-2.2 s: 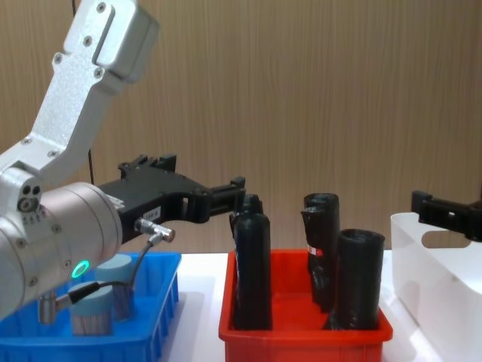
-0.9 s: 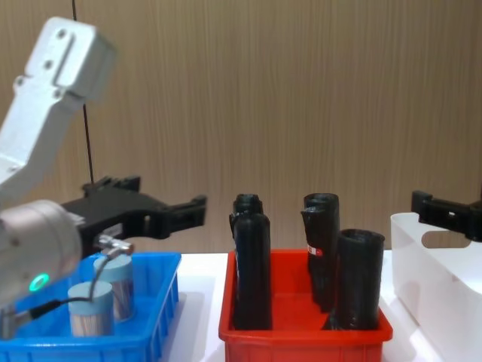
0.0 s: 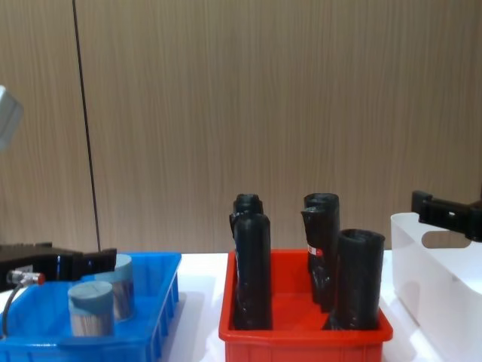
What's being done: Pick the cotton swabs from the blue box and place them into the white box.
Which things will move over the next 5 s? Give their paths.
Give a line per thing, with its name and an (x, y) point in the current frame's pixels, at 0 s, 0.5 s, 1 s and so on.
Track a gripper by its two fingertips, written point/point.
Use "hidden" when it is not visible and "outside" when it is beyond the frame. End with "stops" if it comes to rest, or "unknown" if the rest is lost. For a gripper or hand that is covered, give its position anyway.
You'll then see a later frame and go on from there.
clear swab jar with light blue lid: (92, 311) (92, 311) (93, 311) (97, 304) (101, 296) (110, 283) (139, 254) (169, 225) (196, 215) (222, 219) (249, 222)
left gripper: (111, 260)/(46, 253) (113, 285)/(56, 280) (119, 296)/(75, 290) (122, 292)/(82, 285) (124, 284)/(88, 277) (131, 272)/(98, 264) (159, 242)/(126, 232) (188, 212)/(154, 201) (212, 201)/(180, 189) (235, 202)/(205, 190) (257, 203)/(230, 192)

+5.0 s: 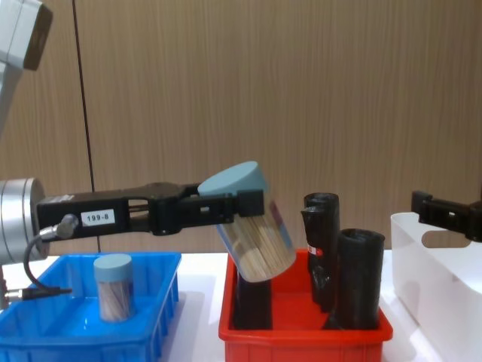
left gripper: (257, 203)/(230, 192) (259, 204)/(231, 192) (260, 205)/(233, 193) (262, 206)/(235, 194) (262, 206)/(235, 194) (262, 206)/(235, 194) (262, 206)/(235, 194) (262, 206)/(235, 194) (262, 206)/(235, 194) (263, 207)/(237, 194) (264, 209)/(240, 194)
right gripper: (417, 202)/(480, 192) (392, 221)/(450, 202) (368, 240)/(418, 211) (343, 259)/(386, 220) (304, 278)/(339, 233) (281, 277)/(316, 231) (257, 276)/(292, 228) (243, 275)/(279, 230) (233, 274)/(268, 231) (229, 271)/(262, 231) (227, 267)/(260, 229)

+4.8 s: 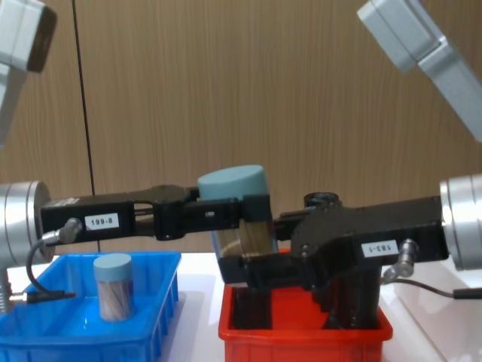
clear swab jar with light blue lid: (239, 226) (243, 221) (284, 212) (355, 197) (430, 182) (474, 190) hidden hidden hidden hidden hidden
left gripper: (264, 208)/(240, 194) (264, 210)/(240, 194) (263, 209)/(240, 194) (263, 209)/(240, 194) (263, 209)/(240, 194) (263, 209)/(240, 194) (263, 209)/(240, 194) (269, 214)/(242, 197) (276, 220)/(243, 202) (283, 228)/(241, 207) (282, 229)/(231, 206)
right gripper: (225, 269)/(258, 230) (230, 265)/(261, 228) (271, 253)/(301, 219) (339, 234)/(370, 207) (410, 214)/(444, 195) (460, 215)/(477, 198) (475, 227)/(480, 209) (468, 231)/(480, 214) (458, 232)/(480, 216) (435, 228)/(480, 213) (420, 214)/(480, 201)

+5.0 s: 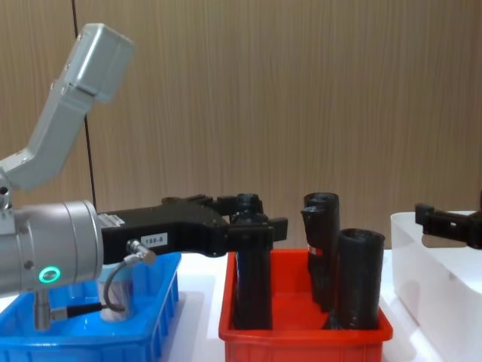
left gripper: (282, 229)/(231, 206) (274, 221)/(217, 197) (264, 212)/(202, 188) (254, 203)/(188, 178) (243, 194)/(174, 169) (240, 192)/(170, 167) stops
right gripper: (420, 214)/(480, 201) (418, 206)/(480, 195) (417, 202)/(480, 192) (417, 202)/(480, 192) (417, 202)/(480, 192) (408, 212)/(474, 200) (380, 238)/(444, 223) (358, 257)/(415, 240) (343, 265)/(398, 249) (341, 264)/(379, 249) (341, 249)/(371, 236)

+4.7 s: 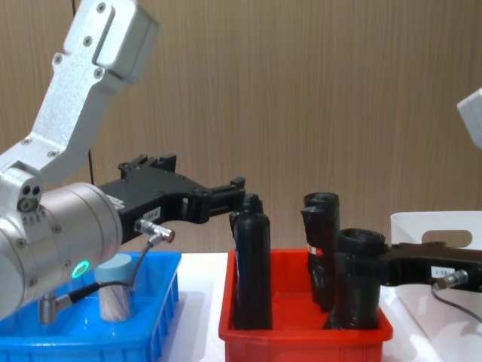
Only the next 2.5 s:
black garbage bag roll: (357, 289) (356, 276) (366, 238) (403, 182) (456, 155) (470, 190)
right gripper: (340, 263)/(371, 249) (342, 240)/(371, 228) (358, 196)/(384, 186) (400, 140)/(426, 134) (455, 113)/(480, 110) (471, 151)/(480, 147)

